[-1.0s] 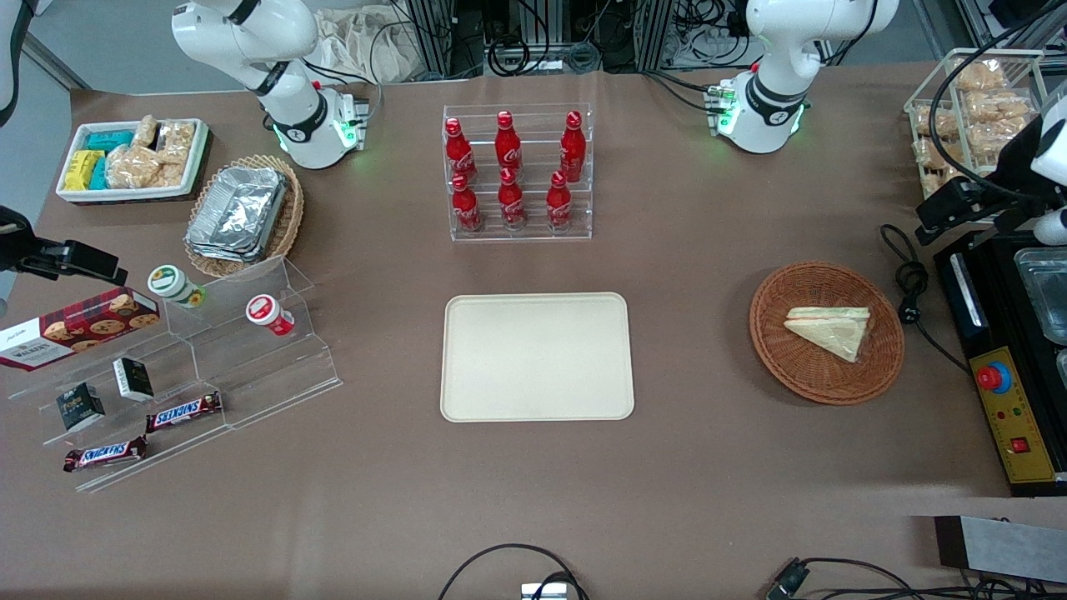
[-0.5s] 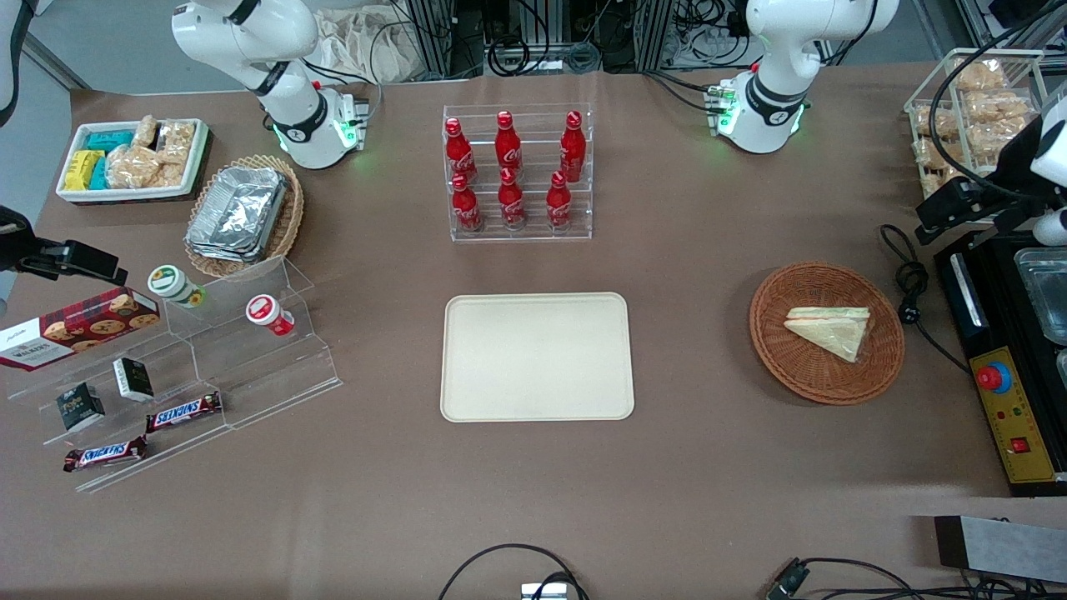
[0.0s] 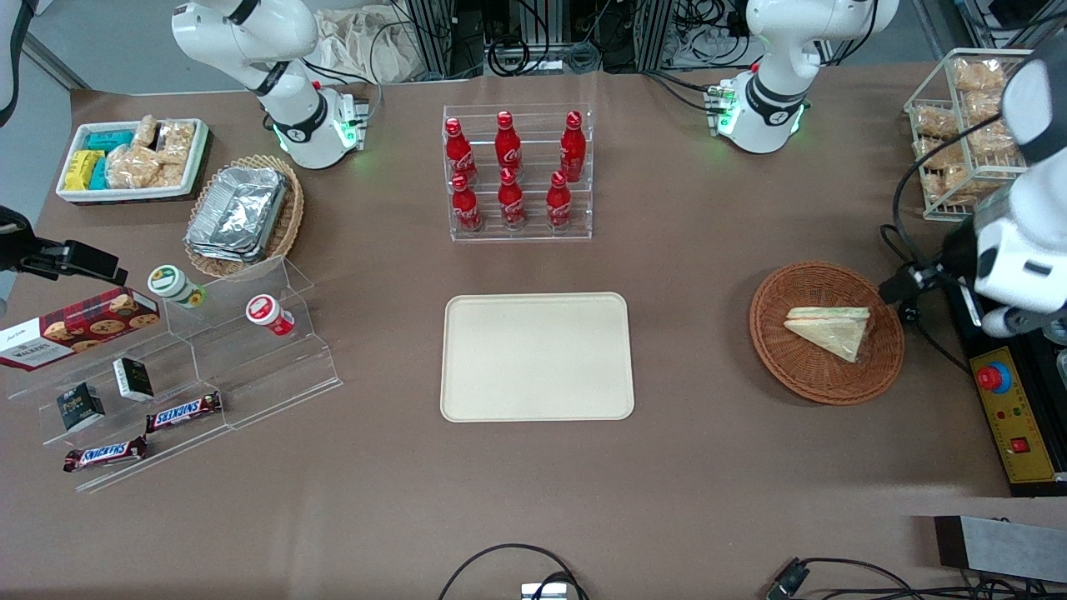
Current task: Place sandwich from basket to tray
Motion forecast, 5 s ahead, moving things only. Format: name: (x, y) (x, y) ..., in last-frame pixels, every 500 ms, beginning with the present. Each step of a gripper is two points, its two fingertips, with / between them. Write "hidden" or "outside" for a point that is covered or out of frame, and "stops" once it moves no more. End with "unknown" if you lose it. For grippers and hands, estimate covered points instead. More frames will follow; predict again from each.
wrapped triangular sandwich: (832, 330) (832, 330) (832, 330) (832, 330) (832, 330) (832, 330) (837, 321) (845, 306) (854, 292) (787, 290) (712, 294)
gripper: (886, 295)/(943, 272) (860, 336)/(898, 305) (836, 340)/(863, 308) (841, 337)/(862, 301) (844, 332)/(863, 296) (838, 337)/(856, 302) (837, 336)/(850, 309) (840, 324)/(846, 315) (863, 292)/(873, 285) (793, 286)/(804, 282) (719, 286)/(730, 284)

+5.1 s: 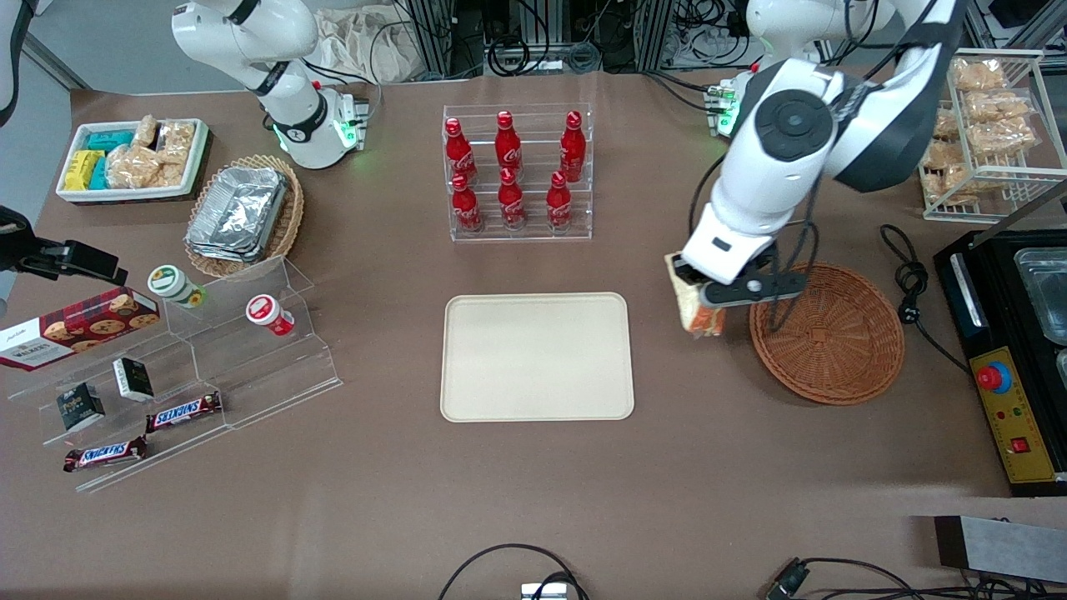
wrapped triangular sandwich: (697, 295) (615, 318) (583, 338) stops
gripper: (699, 289)/(709, 287) (614, 310)/(624, 310) (582, 334)/(591, 333) (582, 334)/(589, 334) (577, 336)/(592, 336) (563, 338)/(607, 339) (571, 341)/(618, 338) (639, 362)/(692, 343) (723, 382)/(778, 359) (779, 371)/(840, 353) (886, 324)/(953, 306)

